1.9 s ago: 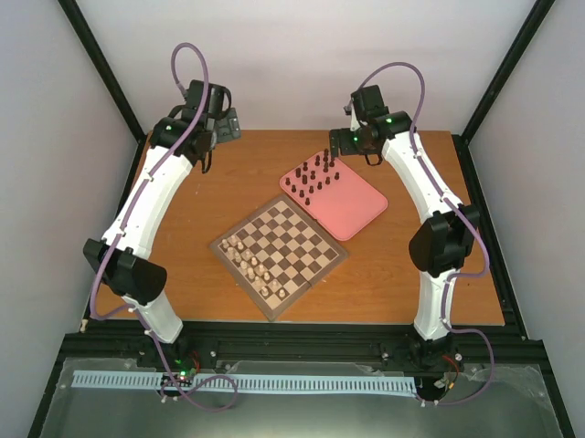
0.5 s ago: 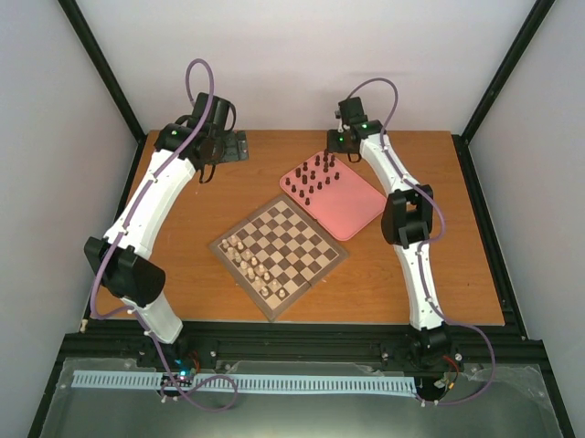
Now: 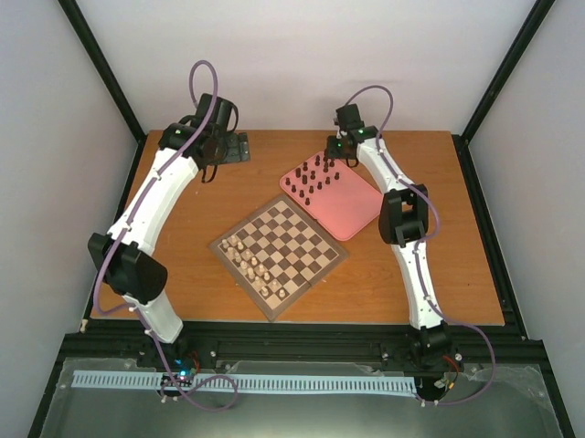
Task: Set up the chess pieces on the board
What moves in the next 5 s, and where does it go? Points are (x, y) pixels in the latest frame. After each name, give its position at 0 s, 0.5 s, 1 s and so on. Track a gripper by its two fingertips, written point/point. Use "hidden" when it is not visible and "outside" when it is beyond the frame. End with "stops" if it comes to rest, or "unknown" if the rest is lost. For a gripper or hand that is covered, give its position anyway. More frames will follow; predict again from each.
robot's left gripper: (207, 154)/(243, 150) (208, 155)/(244, 151) (208, 155)/(243, 151) (209, 156)/(244, 153) (210, 157)/(245, 154) (211, 157)/(246, 154) (211, 157)/(246, 154) (210, 158)/(245, 156) (210, 163)/(245, 162) stops
robot's right gripper: (330, 152)/(343, 152) (330, 154)/(340, 155) (330, 156)/(338, 157) (331, 156)/(336, 156) (332, 156)/(333, 156) (336, 151)/(337, 151) (336, 146)/(338, 146) (317, 206)/(319, 205) (310, 223)/(312, 222) (306, 222)/(307, 222) (304, 223)/(306, 222)

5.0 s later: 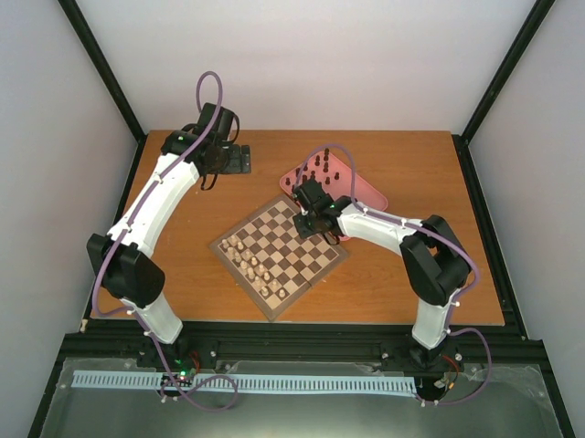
robot's right gripper: (304, 223)/(306, 222) (303, 223)/(305, 223) (302, 224)/(306, 222) (296, 227)/(312, 220) (295, 188)/(315, 182) (321, 175)/(332, 174) (331, 175)/(341, 175) (336, 169)/(346, 169) (334, 171)/(344, 172) stops

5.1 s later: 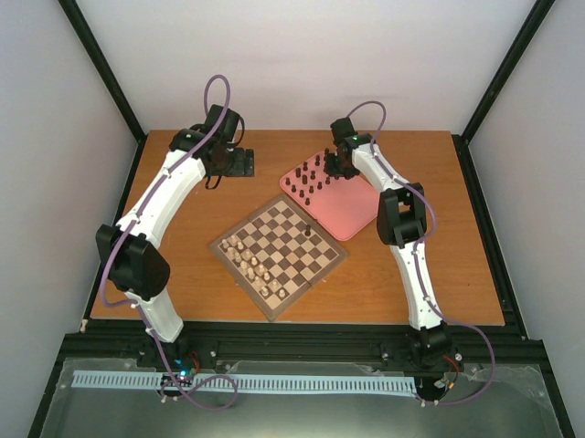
robot's left gripper: (214, 168)/(249, 168) (214, 169)/(249, 168) (214, 170)/(249, 170) (214, 171)/(249, 170) (214, 173)/(248, 172) (213, 175)/(247, 175) (211, 177)/(246, 177) (208, 178)/(243, 177) (196, 181)/(232, 178) stops
robot's right gripper: (332, 174)/(341, 174) (333, 175)/(341, 175) (333, 178)/(340, 178) (335, 178)/(338, 178) (340, 179)/(343, 179) (339, 185)/(342, 185) (320, 236)/(322, 235) (295, 210)/(297, 209) (276, 210)/(278, 209) (272, 211)/(274, 210) (270, 210)/(272, 209)

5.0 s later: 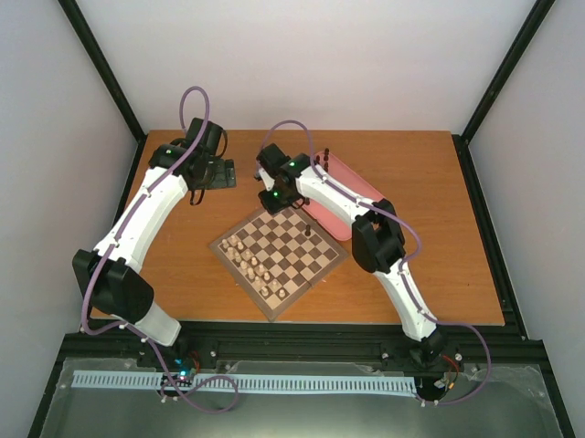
robot's right gripper: (270, 210)/(272, 209) (272, 212)/(274, 211) (273, 215)/(275, 214) (272, 213)/(275, 211) (271, 214)/(276, 212) (268, 215)/(279, 210) (296, 167)/(307, 164) (310, 191)/(320, 189) (308, 204)/(317, 201) (303, 201)/(312, 199) (303, 205)/(312, 203)

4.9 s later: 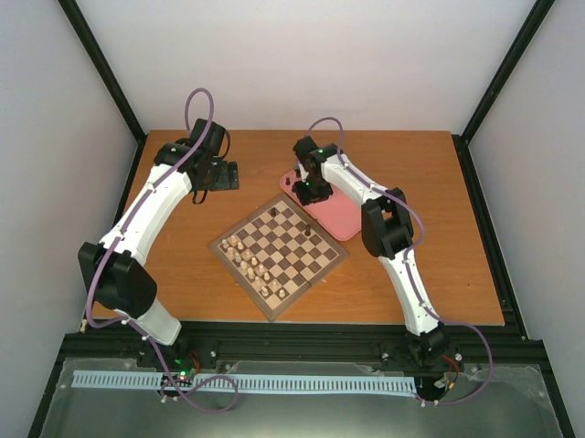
dark chess pawn: (307, 202) hidden hidden hidden hidden hidden hidden hidden hidden hidden (279, 216)
robot's right gripper: (303, 205)/(312, 203) (305, 206)/(311, 204) (308, 205)/(310, 204) (300, 194)/(302, 193) (276, 220)/(278, 219) (282, 221)/(284, 220) (280, 221)/(282, 220) (279, 220)/(281, 219) (278, 220)/(282, 218) (274, 221)/(286, 215) (301, 177)/(314, 173)

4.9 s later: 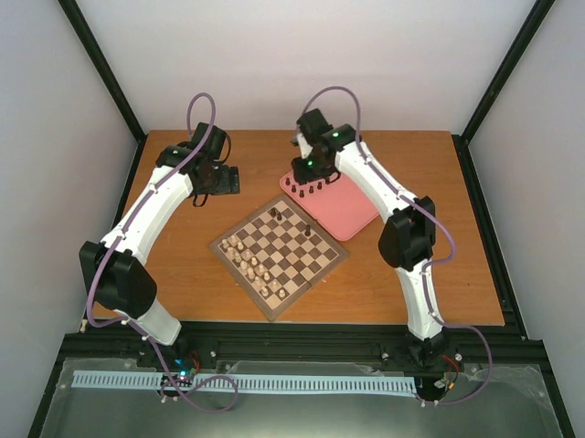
robot's right gripper: (296, 180)/(309, 177) (299, 193)/(310, 191) (297, 197)/(308, 195) (298, 198)/(307, 196) (298, 196)/(305, 195) (300, 196)/(302, 195) (300, 191)/(302, 191) (289, 220)/(291, 219) (285, 225)/(287, 224) stops

